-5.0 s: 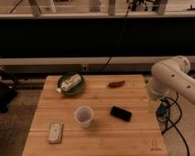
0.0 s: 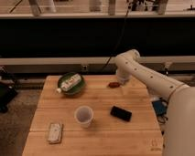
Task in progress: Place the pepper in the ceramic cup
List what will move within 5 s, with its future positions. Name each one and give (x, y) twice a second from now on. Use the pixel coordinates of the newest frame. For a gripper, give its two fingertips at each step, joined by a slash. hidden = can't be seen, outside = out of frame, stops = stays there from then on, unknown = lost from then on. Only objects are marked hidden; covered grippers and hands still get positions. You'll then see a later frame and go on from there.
robot's right gripper: (123, 96)/(115, 81) (123, 95)/(114, 81) (122, 94)/(113, 81) (121, 93)/(111, 80) (120, 92)/(110, 80) (119, 91)/(109, 80) (118, 91)/(108, 79) (118, 91)/(108, 80) (117, 92)/(106, 81) (115, 93)/(105, 81) (113, 92)/(106, 84)

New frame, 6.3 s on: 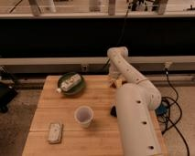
red chili pepper: (119, 84) (119, 84) (120, 84) (120, 84) (120, 85) (120, 84) (116, 80) (112, 78) (109, 77) (106, 79) (103, 82)
robot's right gripper: (119, 92)/(109, 82) (119, 93)/(110, 82) (121, 94)/(112, 82) (121, 93)/(113, 81) (119, 91)/(115, 85) (117, 88)/(117, 87) (115, 84)/(114, 84) (110, 82)/(109, 82) (107, 82)/(106, 81) (104, 84)/(103, 83) (100, 86)/(100, 85)

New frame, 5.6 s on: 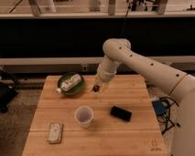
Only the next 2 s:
red chili pepper: (99, 86) (93, 89) (88, 93) (84, 98) (80, 103)
robot's right gripper: (98, 91)/(98, 90) (93, 94)/(93, 93) (87, 98)/(86, 97) (84, 104)/(83, 103) (79, 110)/(78, 109)

